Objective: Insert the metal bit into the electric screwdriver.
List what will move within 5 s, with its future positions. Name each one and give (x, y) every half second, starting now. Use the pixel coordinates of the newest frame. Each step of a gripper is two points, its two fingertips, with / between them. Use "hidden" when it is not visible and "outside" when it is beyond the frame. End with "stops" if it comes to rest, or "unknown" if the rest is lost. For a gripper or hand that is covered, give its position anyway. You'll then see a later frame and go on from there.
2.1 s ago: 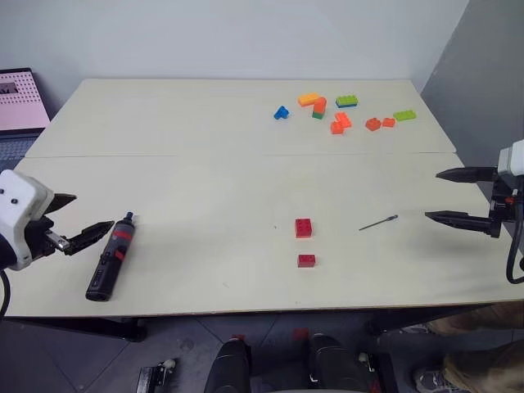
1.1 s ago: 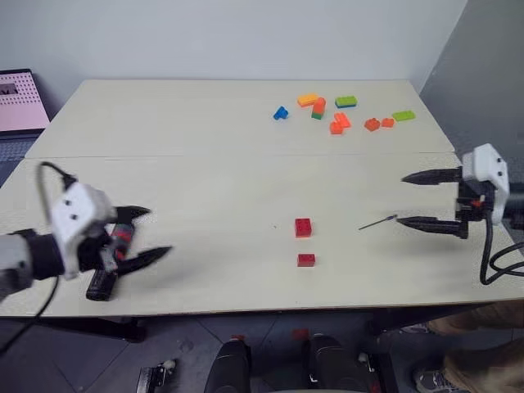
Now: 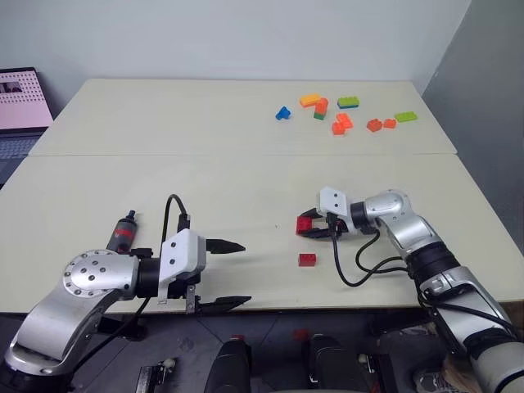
red and orange block stack: (304, 226) (380, 207) (436, 196) (440, 198) (443, 200) (442, 200) (440, 199) (436, 198) (440, 199) stops
small red block: (307, 260) (302, 259) (299, 258) (301, 258) (302, 259) (302, 256) (347, 245) (423, 230) (435, 224) (430, 226) (427, 229)
black electric screwdriver: (114, 256) (107, 260) (103, 263) (104, 262) (105, 261) (105, 261) (103, 263) (100, 265) (103, 263) stops
left gripper: (246, 249)/(252, 297) (265, 237)/(271, 286) (273, 234)/(278, 286) (258, 247)/(259, 299) (244, 259)/(240, 313) (243, 262)/(238, 316) (259, 252)/(257, 306) (285, 238)/(288, 289) (284, 231)/(290, 280) (226, 217)/(245, 254) (150, 207)/(178, 227)
right gripper: (299, 217)/(299, 233) (374, 200)/(373, 214) (412, 196)/(411, 212) (367, 213)/(367, 238) (323, 231)/(323, 265) (303, 243)/(303, 264) (346, 240)/(342, 249) (426, 226)/(417, 233) (440, 218)/(424, 227) (416, 203)/(397, 226) (374, 184)/(367, 221)

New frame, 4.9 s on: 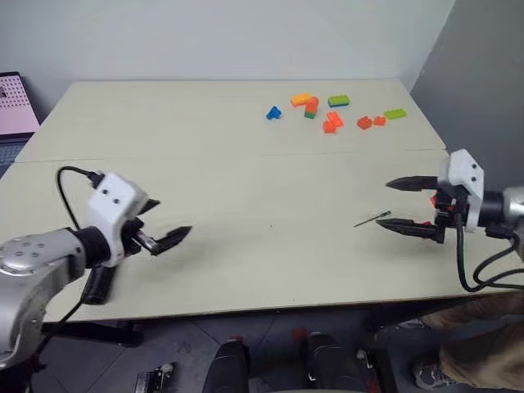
red and orange block stack: (442, 201) (442, 205) hidden hidden hidden hidden hidden hidden (457, 210) hidden hidden
small red block: (427, 228) (427, 232) (427, 231) (427, 231) (427, 231) (427, 232) (427, 232) (431, 234) (438, 237) (433, 234) (429, 232)
black electric screwdriver: (106, 262) (105, 262) (103, 263) (103, 263) (104, 262) (105, 261) (104, 262) (130, 249) (171, 228) (222, 214) (242, 208)
left gripper: (161, 201)/(192, 227) (108, 229)/(125, 226) (102, 228)/(117, 225) (105, 228)/(122, 222) (109, 233)/(125, 232) (113, 231)/(137, 236) (109, 232)/(136, 234) (136, 219)/(159, 221) (181, 198)/(201, 203) (231, 183)/(251, 192) (244, 178)/(264, 187)
right gripper: (385, 184)/(375, 220) (332, 181)/(336, 223) (319, 179)/(327, 224) (310, 181)/(320, 229) (308, 182)/(317, 230) (298, 188)/(310, 238) (297, 190)/(310, 240) (309, 184)/(318, 234) (328, 175)/(332, 222) (339, 170)/(339, 217) (341, 172)/(338, 218)

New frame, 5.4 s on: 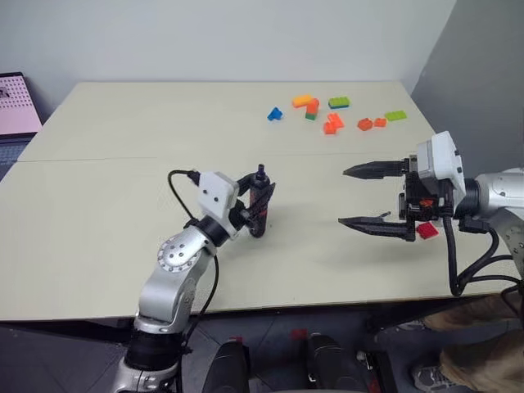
small red block: (427, 230) (422, 228) (418, 225) (416, 224) (421, 228) (425, 230) (425, 230) hidden hidden hidden hidden
black electric screwdriver: (259, 203) (252, 206) (248, 208) (249, 209) (265, 197) (283, 194) (291, 199) stops
thin metal bit: (373, 219) (368, 218) (364, 216) (362, 216) (357, 185) (343, 144) (329, 121) (311, 124) (299, 129) (298, 132) (301, 135)
left gripper: (255, 174)/(275, 183) (247, 179)/(268, 188) (244, 181)/(264, 190) (246, 183)/(266, 193) (262, 169)/(282, 180) (281, 165)/(301, 176) (289, 171)/(309, 181) stops
right gripper: (342, 173)/(337, 219) (354, 191)/(356, 227) (361, 208)/(370, 235) (359, 212)/(361, 223) (355, 182)/(354, 186) (342, 140)/(340, 145) (329, 118)/(325, 122) (311, 121)/(307, 126) (299, 126)/(296, 130) (298, 128)/(294, 132) (300, 132)/(297, 137)

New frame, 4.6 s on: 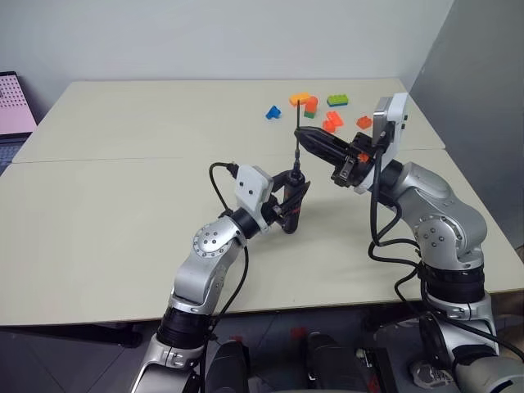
small red block: hidden hidden hidden hidden (428, 231) (428, 231) (428, 232) (429, 232) (431, 233) (435, 234) (438, 235)
black electric screwdriver: (292, 199) (292, 199) (293, 199) (294, 199) (295, 199) (295, 199) (296, 199) (296, 200) (297, 201) (276, 170) (264, 180)
thin metal bit: (298, 133) (301, 136) (300, 138) (301, 138) (302, 137) (303, 137) (304, 139) (305, 143) (306, 144) (330, 142) (319, 190)
left gripper: (291, 171)/(310, 181) (291, 171)/(310, 182) (292, 172)/(311, 183) (292, 172)/(312, 183) (293, 172)/(313, 183) (293, 172)/(313, 183) (294, 172)/(314, 183) (295, 173)/(314, 184) (296, 173)/(315, 184) (292, 156)/(300, 170) (287, 177)/(289, 199)
right gripper: (297, 129)/(294, 133) (301, 133)/(298, 138) (300, 149)/(296, 153) (300, 152)/(294, 160) (312, 135)/(296, 157) (308, 128)/(292, 151) (299, 142)/(292, 152) (301, 148)/(294, 154) (304, 148)/(294, 166) (371, 146)/(358, 173) (365, 174)/(357, 206)

